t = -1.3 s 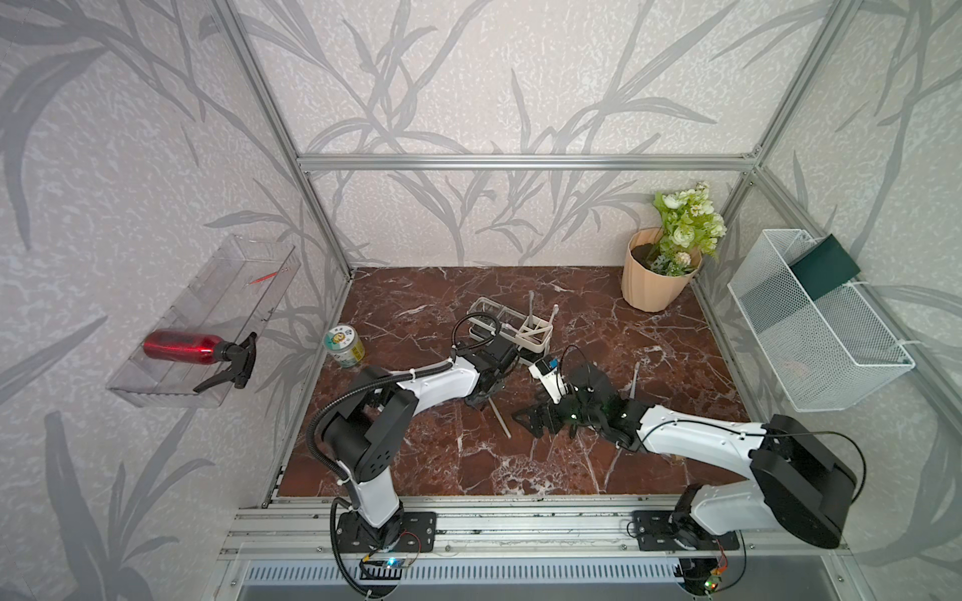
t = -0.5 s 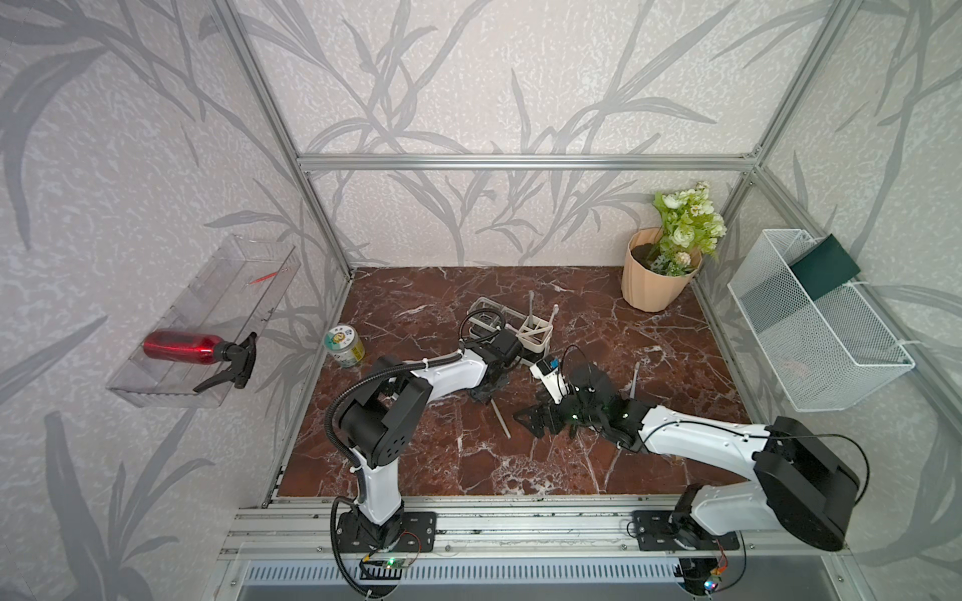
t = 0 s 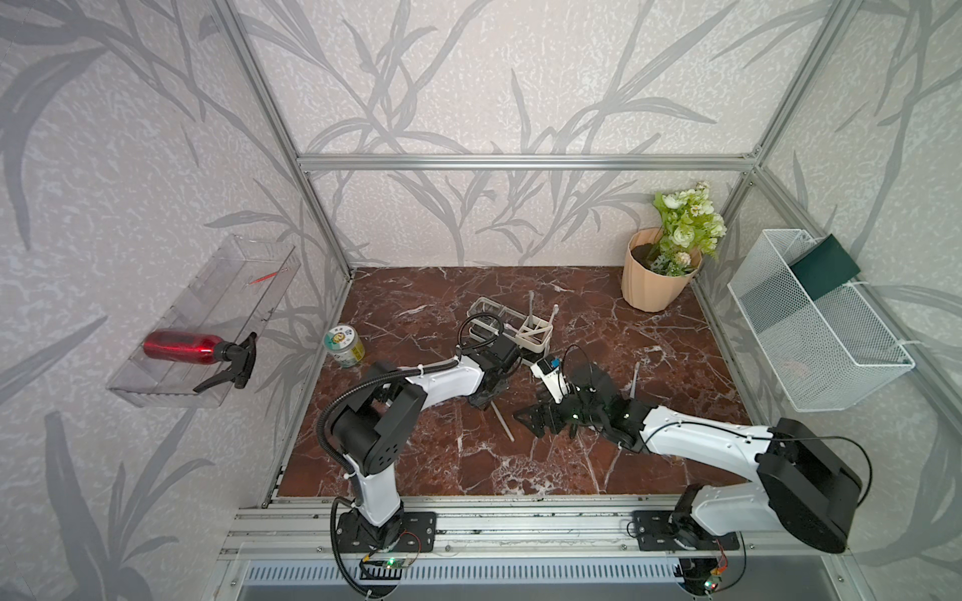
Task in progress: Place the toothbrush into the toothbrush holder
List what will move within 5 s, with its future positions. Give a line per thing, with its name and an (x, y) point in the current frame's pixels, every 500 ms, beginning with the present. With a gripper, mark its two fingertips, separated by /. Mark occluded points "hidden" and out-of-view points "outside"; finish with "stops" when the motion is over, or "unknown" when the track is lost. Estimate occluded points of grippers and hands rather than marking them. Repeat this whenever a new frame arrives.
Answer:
robot's left gripper: (485, 390)/(485, 390) (483, 390)/(483, 390) (484, 383)/(484, 383) (485, 379)/(485, 379) (485, 379)/(485, 379) (475, 384)/(490, 375) (454, 374)/(474, 360) (464, 377)/(476, 366) (470, 372)/(476, 366) stops
robot's right gripper: (514, 416)/(534, 397) (512, 423)/(531, 405) (501, 432)/(517, 416) (504, 432)/(511, 425) (508, 431)/(510, 429) (509, 430)/(511, 429) (506, 432)/(507, 430) (501, 434)/(503, 432) (502, 432)/(503, 430) (501, 428)/(503, 427) (507, 426)/(512, 421)

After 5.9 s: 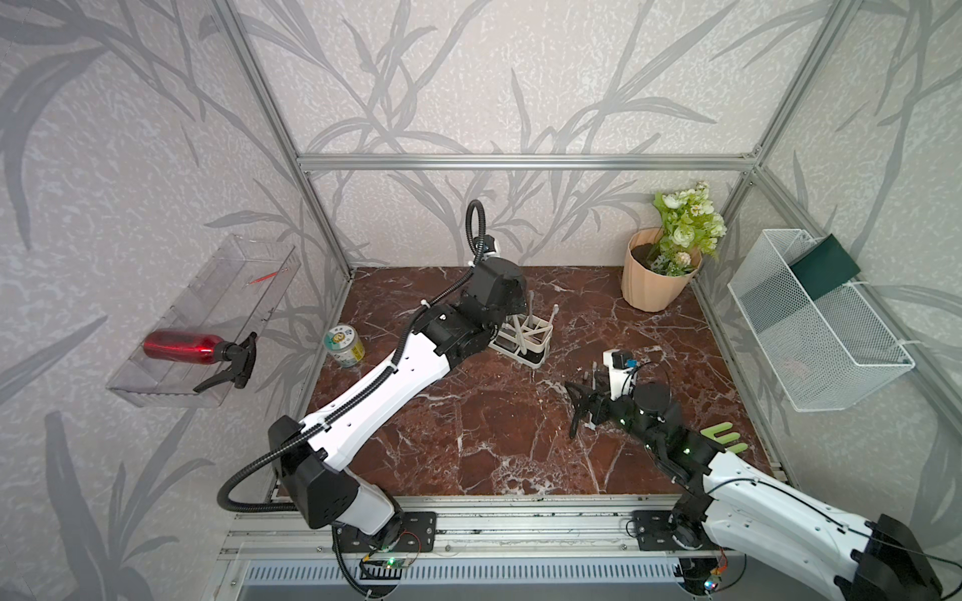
robot's left gripper: (504, 281)/(507, 280) (524, 272)/(527, 272) (528, 270)/(531, 270) (530, 273)/(533, 273) (529, 272)/(532, 272) (530, 280)/(532, 280) (527, 288)/(530, 287) (526, 291)/(528, 290) (526, 297)/(529, 297) (526, 300)/(529, 300) (521, 302)/(537, 300)

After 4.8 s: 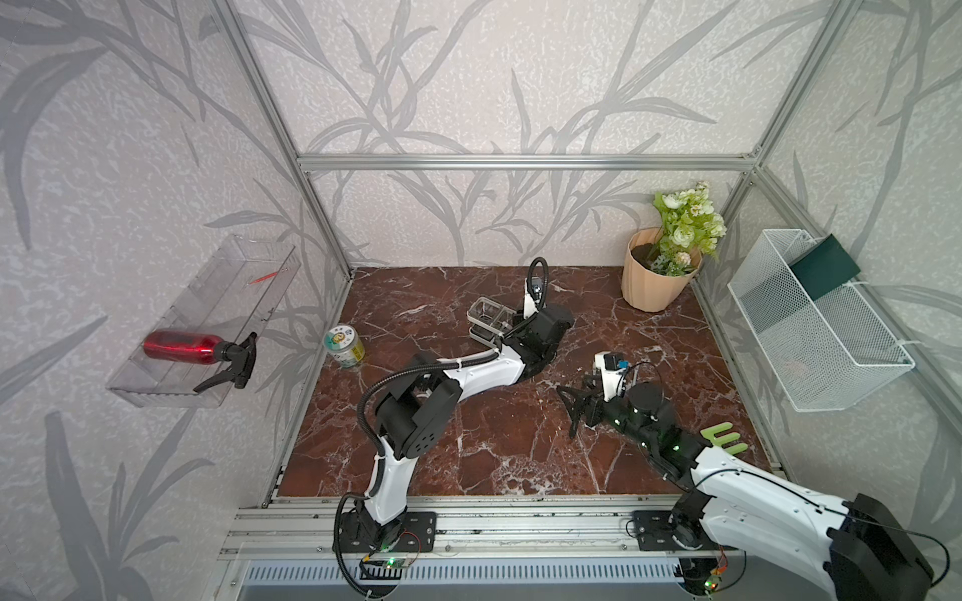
robot's left gripper: (523, 302)/(535, 301) (518, 298)/(540, 296) (493, 279)/(535, 276) (443, 318)/(486, 318) (410, 338)/(455, 335) stops
robot's right gripper: (559, 388)/(582, 378) (560, 387)/(583, 377) (575, 378)/(602, 376) (566, 379)/(593, 377) (569, 380)/(591, 379) (571, 384)/(591, 383) (576, 384)/(593, 384) (576, 381)/(590, 381) (576, 374)/(588, 373) stops

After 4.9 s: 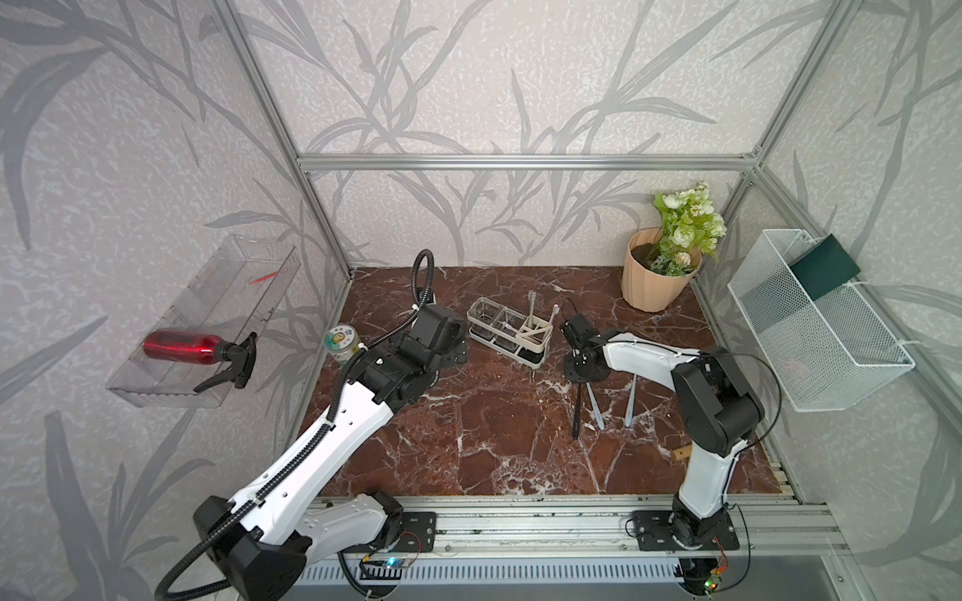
black toothbrush: (577, 406) (577, 406) (582, 406) (578, 402) (575, 399) (576, 391) (577, 377) (570, 367) (564, 365) (556, 368) (555, 368)
robot's left gripper: (409, 339)/(453, 336) (409, 339)/(454, 336) (409, 339)/(454, 336) (410, 340)/(454, 337) (413, 340)/(457, 338) (424, 341)/(467, 339) (470, 351)/(504, 350) (519, 383)/(546, 385) (544, 398)/(566, 401) (555, 395)/(566, 396) (559, 396)/(563, 396)
robot's right gripper: (574, 375)/(582, 375) (573, 377)/(581, 377) (575, 377)/(577, 377) (573, 378)/(575, 378) (568, 363)/(570, 363) (571, 352)/(573, 352) (574, 335)/(576, 335) (571, 322)/(573, 322) (562, 325)/(564, 325) (554, 329)/(556, 329) (553, 330)/(555, 330)

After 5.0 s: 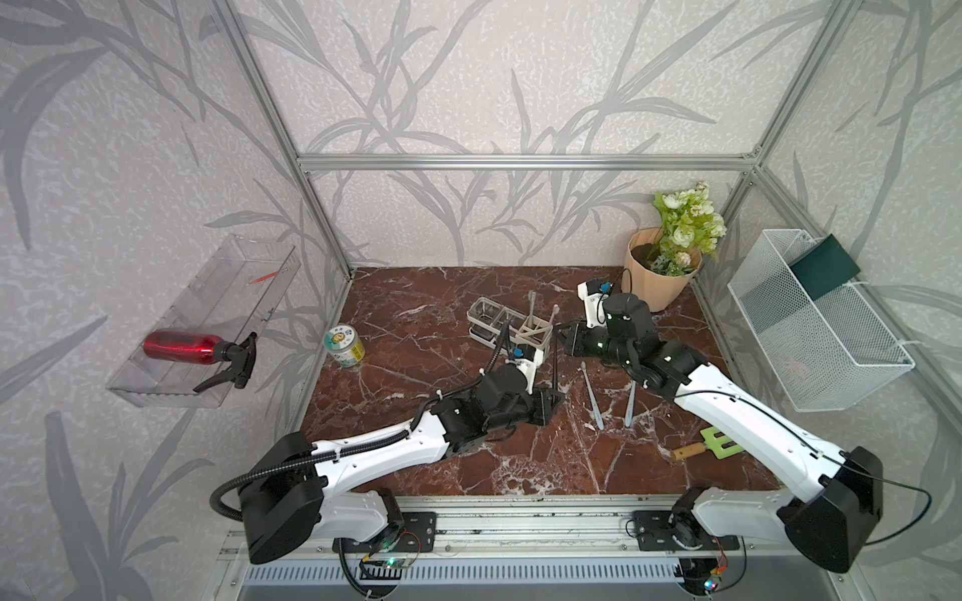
black toothbrush: (555, 368) (553, 368) (538, 368) (530, 377) (529, 380) (529, 380) (535, 371) (541, 353) (540, 327) (535, 322) (537, 314)
robot's left gripper: (559, 396)/(563, 396) (557, 396)/(559, 396) (531, 413)/(533, 414) (522, 414)/(524, 415) (522, 414)/(524, 414) (521, 413)/(523, 413) (515, 409)/(526, 413) (479, 372)/(520, 383) (409, 362)/(452, 355) (403, 364)/(447, 356) (401, 365)/(444, 357)
robot's right gripper: (553, 330)/(555, 330) (552, 332)/(554, 332) (541, 331)/(558, 330) (533, 353)/(546, 352) (529, 355)/(536, 355) (530, 353)/(532, 353) (531, 352)/(533, 351) (549, 324)/(552, 324) (547, 298)/(550, 297) (538, 302)/(541, 301) (540, 292)/(543, 290)

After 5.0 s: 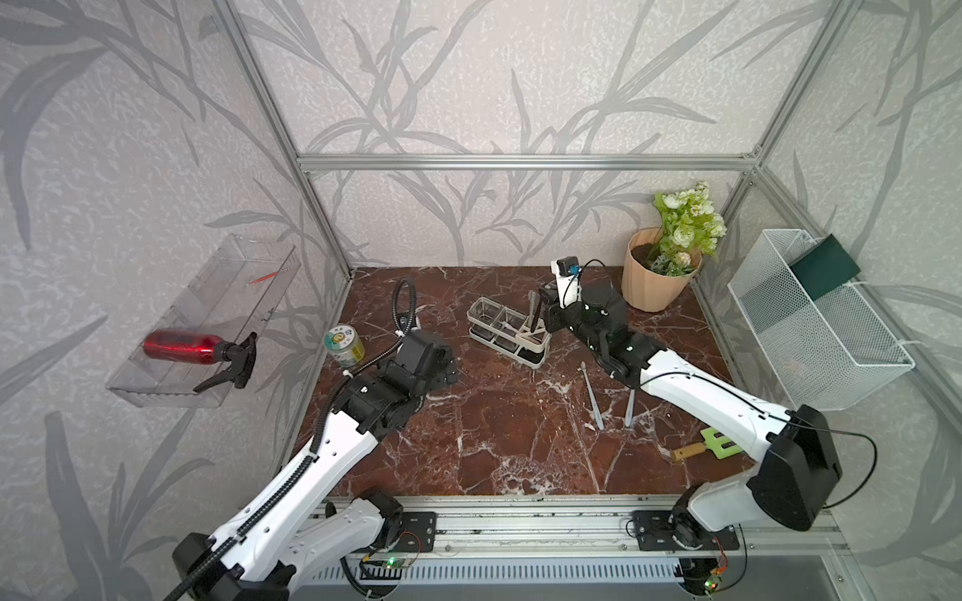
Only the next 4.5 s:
black toothbrush: (537, 314) (537, 319) (538, 327) (538, 333) (541, 334) stops
robot's right gripper: (540, 290)/(543, 289) (540, 297)/(543, 296) (533, 312)/(536, 311) (529, 315)/(532, 314) (529, 320)/(541, 315) (543, 307)/(567, 297) (570, 363)/(594, 356) (578, 368)/(598, 365) (581, 371)/(593, 370) (580, 368)/(588, 367)

